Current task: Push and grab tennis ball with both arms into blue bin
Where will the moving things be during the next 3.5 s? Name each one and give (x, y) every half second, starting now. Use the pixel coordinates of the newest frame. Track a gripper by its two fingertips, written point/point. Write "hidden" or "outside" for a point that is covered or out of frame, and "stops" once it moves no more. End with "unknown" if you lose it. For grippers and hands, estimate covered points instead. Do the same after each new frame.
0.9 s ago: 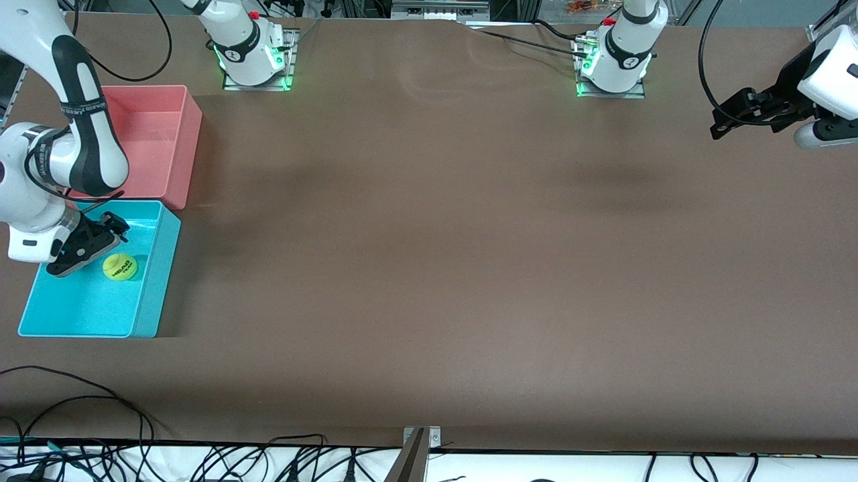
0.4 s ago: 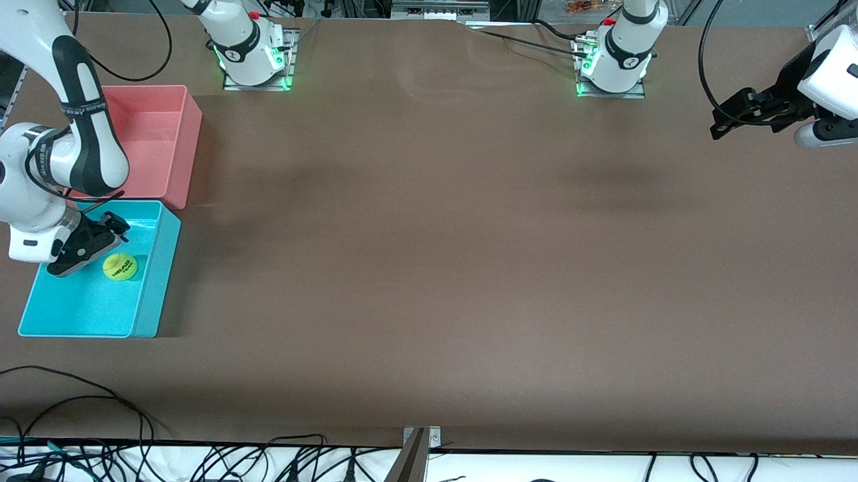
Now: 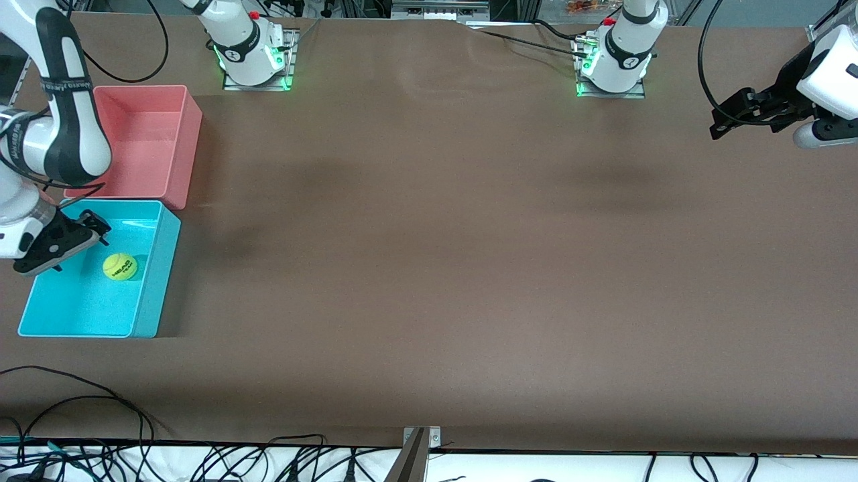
robot's right gripper: (61, 268)/(103, 245) (68, 262)/(110, 238) (83, 240)/(128, 220) (86, 222)/(136, 208) (68, 203)/(121, 194) (61, 196)/(115, 191) (57, 184)/(112, 182) (68, 188)/(125, 183)

